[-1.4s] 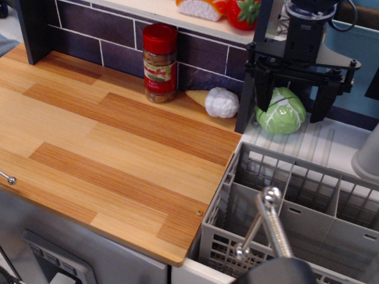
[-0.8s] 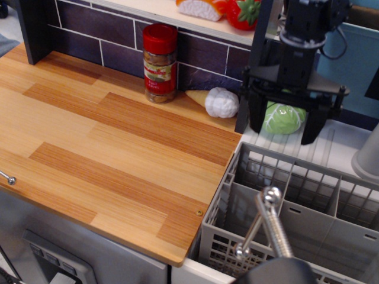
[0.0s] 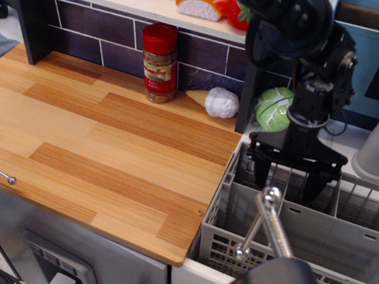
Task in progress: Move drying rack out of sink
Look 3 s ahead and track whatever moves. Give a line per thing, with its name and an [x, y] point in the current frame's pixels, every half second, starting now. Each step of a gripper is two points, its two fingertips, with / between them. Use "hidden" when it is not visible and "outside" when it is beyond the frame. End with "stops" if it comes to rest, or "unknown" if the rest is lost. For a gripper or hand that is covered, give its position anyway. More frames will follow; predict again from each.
gray plastic drying rack: [301, 226] [301, 226] [301, 226] [302, 200] [283, 156] [232, 131] [181, 105]
black robot gripper: [260, 189]/[307, 202] [271, 193]/[297, 201] [278, 196]/[291, 200] [279, 162]/[295, 166] [264, 107]/[281, 110] [209, 77]/[225, 80] [155, 47]/[169, 50]

